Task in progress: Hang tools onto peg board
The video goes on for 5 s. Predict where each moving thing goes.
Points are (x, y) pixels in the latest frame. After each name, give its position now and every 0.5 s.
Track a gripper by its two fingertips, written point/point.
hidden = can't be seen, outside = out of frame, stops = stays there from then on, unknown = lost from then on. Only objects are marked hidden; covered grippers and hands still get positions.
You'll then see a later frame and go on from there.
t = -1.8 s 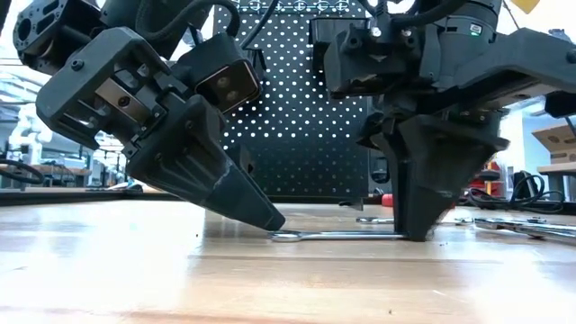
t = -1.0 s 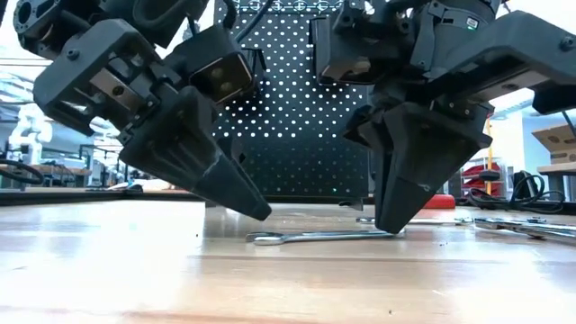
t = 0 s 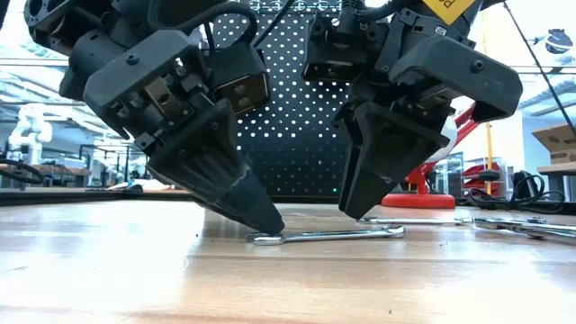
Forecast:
silver combination wrench: (326, 236) (326, 236) (326, 236) (325, 236) (324, 236) (324, 236) (324, 236) (319, 235) (308, 233) (296, 231) (290, 230)
left gripper: (279, 229)/(274, 227) (272, 230)/(267, 227) (265, 230)/(261, 227) (267, 227)/(261, 225) (253, 221)/(245, 221) (215, 136)/(240, 148) (193, 43)/(220, 76) outside outside outside outside
right gripper: (355, 218)/(344, 211) (351, 183)/(340, 177) (347, 148)/(337, 144) (351, 146)/(338, 144) (364, 142)/(346, 144) (366, 143)/(346, 142) (384, 160)/(356, 155) (393, 191)/(362, 182) (364, 206)/(343, 197) (335, 222)/(325, 213) (333, 220)/(326, 212)

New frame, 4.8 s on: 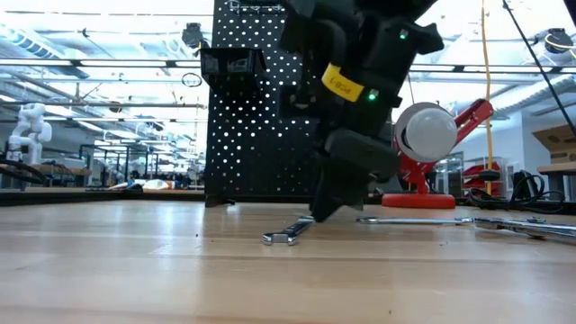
slender silver wrench: (414, 221) (414, 221) (415, 221) (416, 221) (398, 218) (342, 196) (313, 187) (301, 202) (311, 219) stops
left gripper: outside outside outside outside outside outside outside (209, 137)/(199, 140) (236, 200)/(225, 208) (247, 198)/(234, 208) (243, 173)/(234, 184)
right gripper: (319, 221)/(313, 213) (355, 218)/(345, 211) (372, 217)/(361, 212) (359, 221)/(354, 217) (338, 211)/(334, 207) (289, 163)/(284, 157) (266, 146)/(262, 140) (263, 142)/(258, 137) (267, 143)/(263, 139) (303, 155)/(294, 148) (294, 216)/(281, 208)

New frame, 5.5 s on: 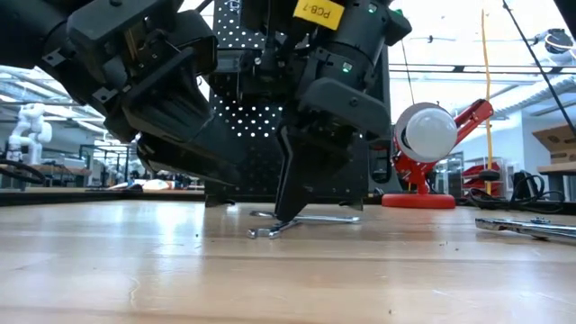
slender silver wrench: (305, 217) (301, 213) (292, 218) (295, 219) (293, 219) (292, 218) (281, 148) hidden hidden hidden hidden
left gripper: (243, 164)/(237, 183) (243, 164)/(237, 183) (241, 164)/(235, 183) (238, 167)/(233, 186) (238, 167)/(232, 186) (241, 126)/(229, 148) (248, 20)/(241, 66) outside outside outside outside
right gripper: (284, 221)/(278, 216) (273, 220)/(267, 215) (261, 227)/(256, 221) (264, 229)/(257, 222) (264, 229)/(257, 222) (262, 228)/(256, 221) (255, 147)/(251, 140) outside outside outside outside

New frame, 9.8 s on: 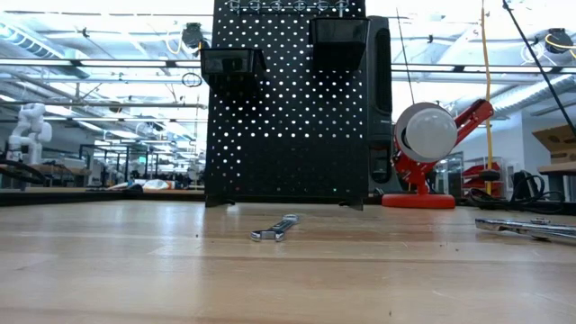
silver combination wrench: (275, 228) (275, 228) (275, 228) (275, 228) (275, 228) (275, 228) (270, 228) (263, 229) (262, 229) (261, 229) (285, 231)
left gripper: outside outside outside outside (229, 42)/(223, 48) (238, 32)/(233, 38) (249, 22)/(243, 27) (255, 15)/(248, 22) stops
right gripper: outside outside outside outside (325, 155)/(309, 148) (315, 198)/(290, 186) (297, 229)/(266, 211) (287, 234)/(266, 223) (273, 221)/(255, 214) (259, 233)/(230, 220) (265, 237)/(249, 229)

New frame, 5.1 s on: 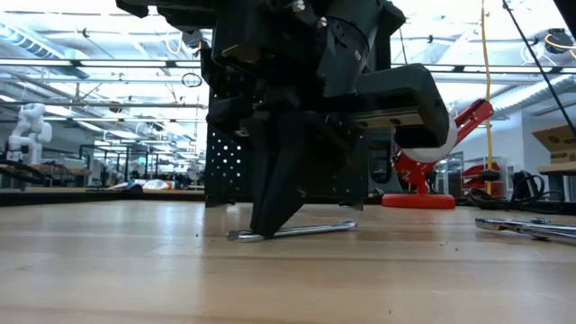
silver combination wrench: (292, 231) (307, 228) stops
left gripper: (256, 17)/(249, 23) (258, 13)/(251, 20) (259, 13)/(251, 19) (259, 13)/(252, 19) outside outside outside outside outside (237, 135)/(239, 129) (246, 177)/(250, 166)
right gripper: (266, 237)/(255, 229) (277, 226)/(261, 219) (289, 229)/(274, 222) (302, 232)/(288, 226) (302, 222)/(292, 216) (300, 186)/(292, 182) (295, 87)/(289, 84) outside outside outside outside

